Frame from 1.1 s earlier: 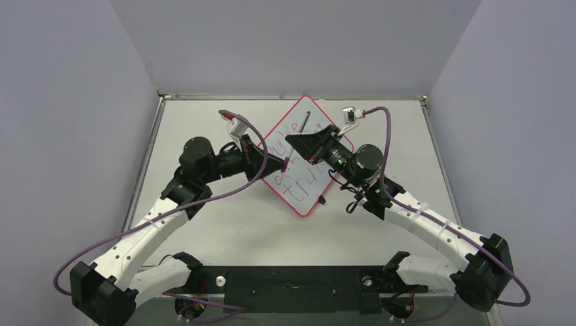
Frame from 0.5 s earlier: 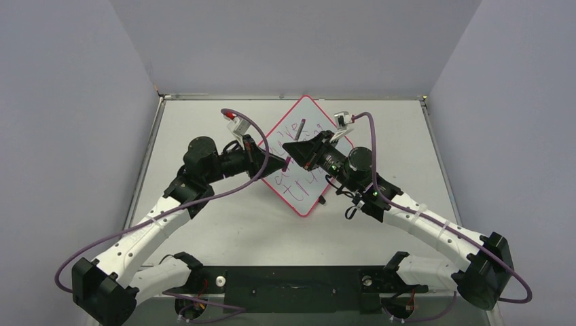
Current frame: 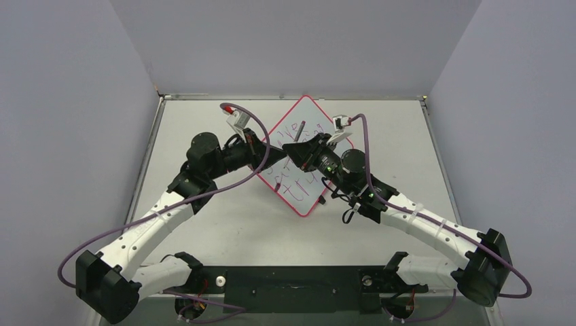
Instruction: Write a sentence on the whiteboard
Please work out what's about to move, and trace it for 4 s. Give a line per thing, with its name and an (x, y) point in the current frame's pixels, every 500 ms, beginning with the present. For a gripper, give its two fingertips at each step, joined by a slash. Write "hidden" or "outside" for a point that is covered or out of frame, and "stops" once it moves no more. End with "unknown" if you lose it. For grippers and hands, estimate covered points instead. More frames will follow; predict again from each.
marker pen: (295, 143) (295, 149) (312, 152) (326, 165) (334, 175) (342, 182) (355, 203) hidden hidden
magenta marker cap: (277, 187) (253, 266) (243, 296) (239, 309) stops
robot's left gripper: (285, 151)/(286, 152) (274, 145)/(281, 148) (239, 198)/(250, 200) (239, 240)/(252, 243) (237, 270)/(252, 279) (237, 246)/(256, 251) (241, 221)/(259, 223) (242, 213)/(259, 215) (239, 208)/(255, 211)
robot's right gripper: (283, 147)/(285, 147) (285, 150)/(287, 151) (305, 154)/(307, 154) (319, 169)/(321, 169) (329, 175)/(331, 176) (328, 176)/(331, 176) (345, 205)/(347, 206) (335, 190)/(348, 200) (354, 184)/(375, 195)

